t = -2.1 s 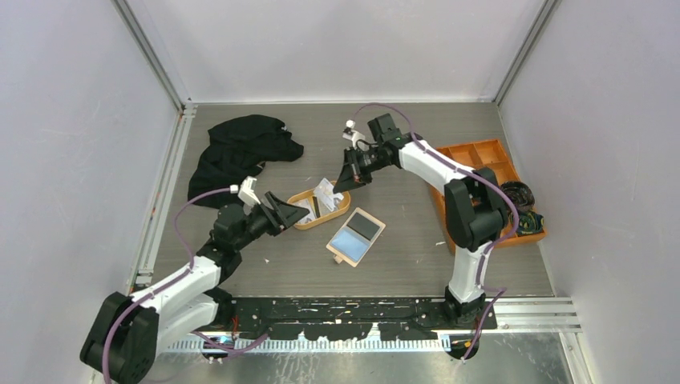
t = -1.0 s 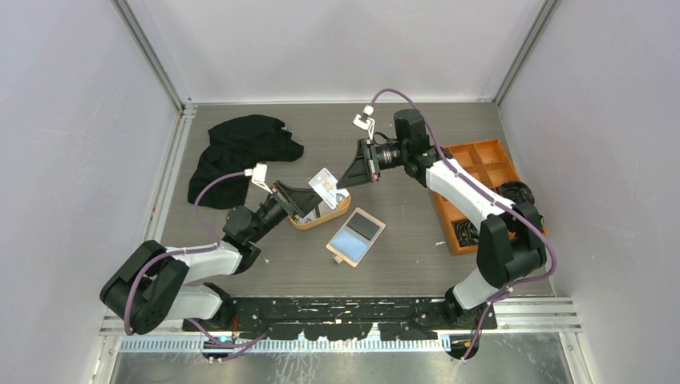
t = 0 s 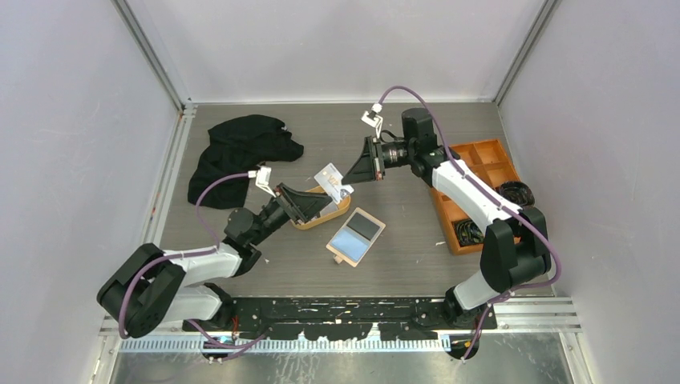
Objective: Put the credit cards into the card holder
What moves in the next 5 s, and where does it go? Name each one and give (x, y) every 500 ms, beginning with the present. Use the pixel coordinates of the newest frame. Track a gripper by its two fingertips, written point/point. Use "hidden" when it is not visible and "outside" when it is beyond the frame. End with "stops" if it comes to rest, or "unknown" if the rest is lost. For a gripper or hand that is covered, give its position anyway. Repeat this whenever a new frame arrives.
white credit card: (333, 182) (332, 186) (331, 190) (329, 198) (331, 211) (339, 220) (344, 223) (347, 223) (367, 221) stops
robot's left gripper: (328, 195)/(331, 197) (331, 193)/(331, 193) (331, 196)/(331, 197) (327, 205)/(327, 205) (330, 219)/(330, 220) (334, 225)/(334, 226) (341, 228)/(342, 228) (338, 222)/(341, 226) (306, 233)/(316, 232) (302, 247)/(314, 244) (321, 222)/(324, 222)
robot's right gripper: (342, 182)/(342, 182) (340, 185)/(340, 185) (343, 195)/(344, 192) (347, 202)/(349, 194) (357, 213)/(358, 194) (356, 212)/(356, 197) (343, 214)/(343, 208) (346, 210)/(346, 210) (366, 211)/(366, 211) stops

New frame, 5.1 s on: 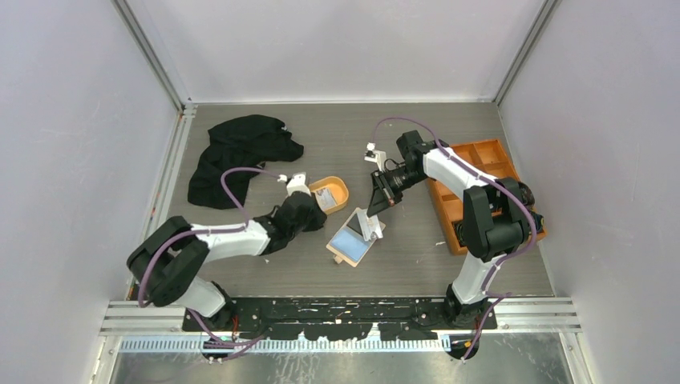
white credit card: (369, 224) (370, 222) (370, 222) (371, 223) (371, 223) (368, 223) (361, 224) (356, 225) (355, 228) (353, 228) (354, 234)
yellow oval tray: (318, 200) (306, 177) stops
robot's left gripper: (322, 215)/(325, 215) (321, 192)/(326, 191) (323, 248)/(338, 247) (324, 257)/(341, 252) (335, 259)/(337, 258) (313, 242)/(315, 241) (311, 238)/(323, 238) (331, 241)/(337, 241) (321, 244)/(327, 244) (326, 243)/(327, 243) (327, 243)/(329, 243)
robot's right gripper: (368, 215)/(368, 215) (368, 211)/(368, 211) (368, 211)/(368, 211) (368, 211)/(368, 211) (369, 212)/(369, 212) (368, 211)/(368, 211) (360, 216)/(360, 216) (357, 216)/(357, 216) (356, 219)/(356, 219) (354, 219)/(354, 219) (353, 226)/(353, 226)

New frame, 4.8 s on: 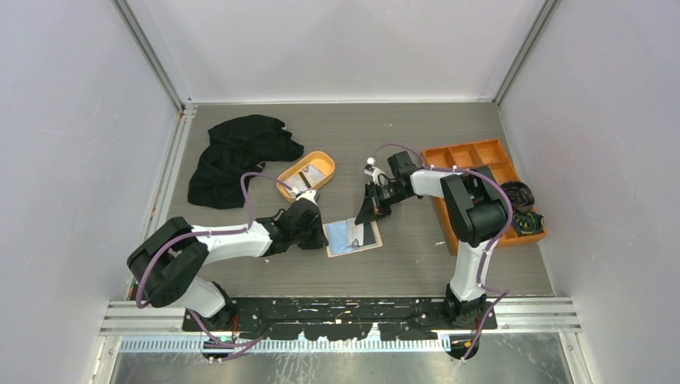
white credit card: (355, 232) (351, 239) (348, 240) (346, 240) (346, 241) (345, 243) (345, 245) stops
robot's left gripper: (326, 243)/(327, 243) (330, 243)/(331, 242) (329, 244)/(331, 244) (328, 245)/(330, 245) (327, 242)/(330, 242) (327, 239)/(330, 239) (327, 242)/(330, 242) (322, 240)/(333, 239) (325, 243)/(334, 241) (325, 239)/(334, 238) (309, 240)/(325, 237)
robot's right gripper: (356, 223)/(356, 223) (349, 231)/(349, 231) (346, 230)/(346, 230) (344, 231)/(345, 231) (345, 231)/(349, 231) (346, 233)/(352, 231) (345, 237)/(354, 231) (353, 226)/(354, 225) (352, 237)/(353, 236) (355, 232)/(356, 230) (363, 206)/(368, 195)

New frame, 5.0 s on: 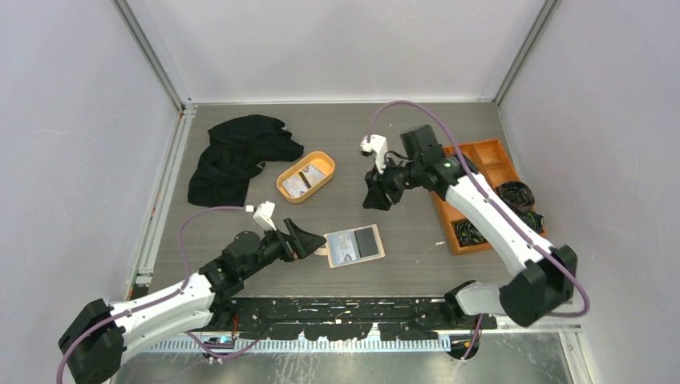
robot's left gripper: (309, 240)/(324, 237) (310, 241)/(323, 237) (308, 242)/(321, 239) (312, 251)/(321, 248) (326, 249)/(333, 246) (328, 243)/(337, 242) (325, 248)/(337, 246) (329, 249)/(340, 245) stops
robot's right gripper: (364, 205)/(369, 194) (355, 220)/(362, 196) (351, 239)/(355, 222) (351, 240)/(352, 238) (353, 245)/(354, 244) (351, 248)/(351, 246) stops

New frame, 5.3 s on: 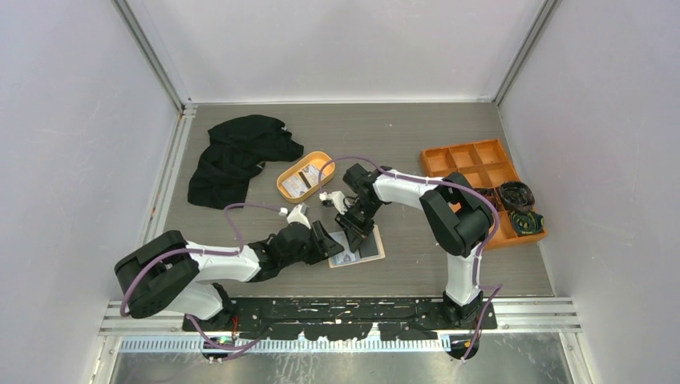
white credit card: (343, 248) (345, 248) (346, 248) (347, 248) (353, 247) (356, 246) stops
robot's left gripper: (333, 252)/(342, 247) (337, 251)/(346, 248) (340, 250)/(348, 247) (341, 250)/(351, 246) (347, 251)/(358, 248) (350, 248)/(361, 246) (351, 247)/(363, 245) (355, 249)/(367, 248) (360, 249)/(372, 248) stops
robot's right gripper: (352, 251)/(353, 250) (352, 252)/(353, 250) (352, 248)/(355, 245) (353, 237)/(358, 232) (353, 228)/(360, 225) (352, 226)/(360, 225) (352, 217)/(361, 219) (352, 214)/(362, 218) (358, 217)/(367, 222) (358, 221)/(366, 226) (358, 225)/(367, 230)

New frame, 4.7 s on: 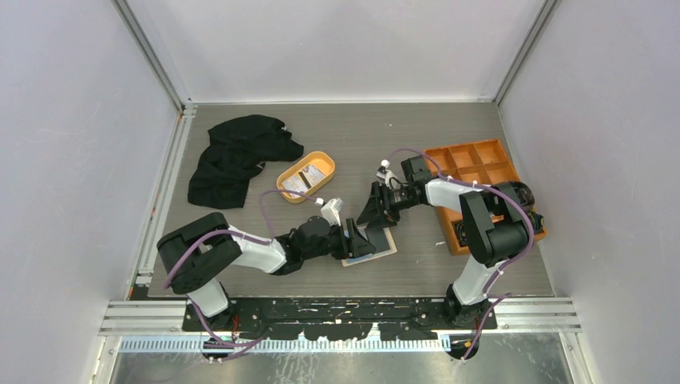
robot's left gripper: (363, 249)/(375, 248) (364, 248)/(376, 248) (366, 245)/(378, 246) (369, 245)/(377, 245) (372, 245)/(376, 245) (367, 247)/(370, 247) (361, 248)/(366, 248) (338, 234)/(354, 236) (325, 236)/(346, 238) (334, 243)/(359, 249) (339, 245)/(363, 252)

